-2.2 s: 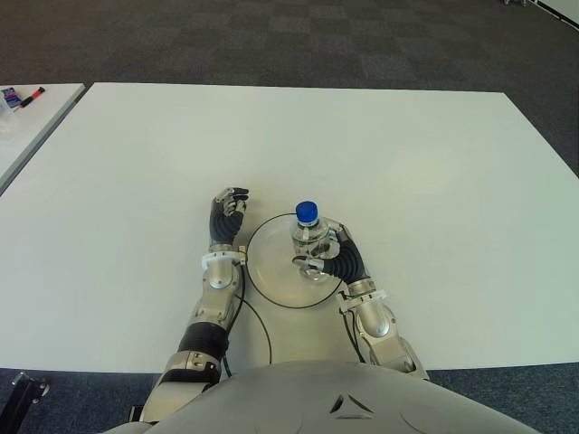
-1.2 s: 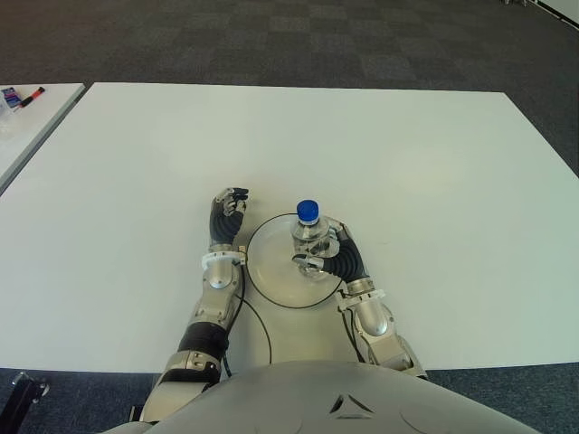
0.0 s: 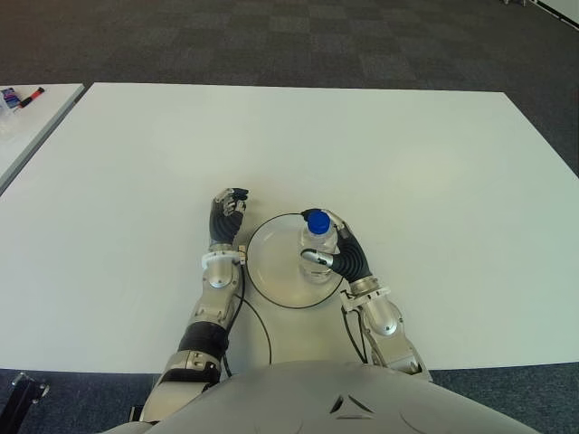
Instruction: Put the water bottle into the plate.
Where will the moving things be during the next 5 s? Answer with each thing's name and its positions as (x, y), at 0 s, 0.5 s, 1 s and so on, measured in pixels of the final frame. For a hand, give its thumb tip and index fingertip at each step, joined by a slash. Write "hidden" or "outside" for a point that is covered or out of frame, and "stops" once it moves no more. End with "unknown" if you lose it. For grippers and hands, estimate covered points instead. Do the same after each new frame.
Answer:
right robot hand: (301, 253)/(301, 213) (301, 254)/(302, 213) (300, 256)/(302, 213) (301, 255)/(303, 212) (302, 256)/(308, 201) (304, 257)/(314, 190) (306, 259)/(316, 191) (307, 258)/(317, 190) (309, 256)/(320, 189) (319, 253)/(330, 186) (359, 244)/(358, 181)

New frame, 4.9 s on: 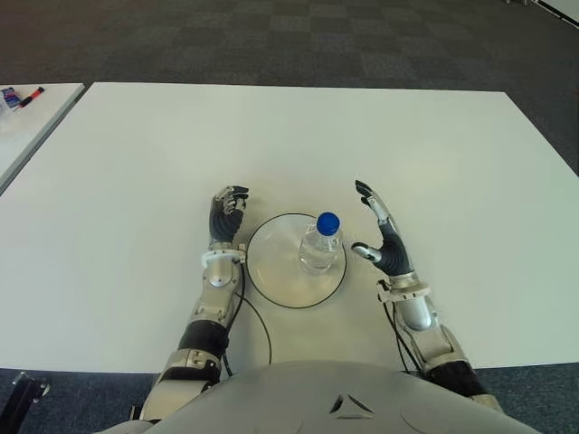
right robot hand: (352, 247)/(356, 181) (367, 239)/(362, 179) (365, 236)/(367, 176) (359, 231)/(374, 171) (352, 218)/(382, 175) (362, 213)/(370, 200) (362, 213)/(373, 201) (360, 213)/(372, 201) (353, 212)/(366, 201) (346, 210)/(360, 202) (347, 207)/(358, 200)

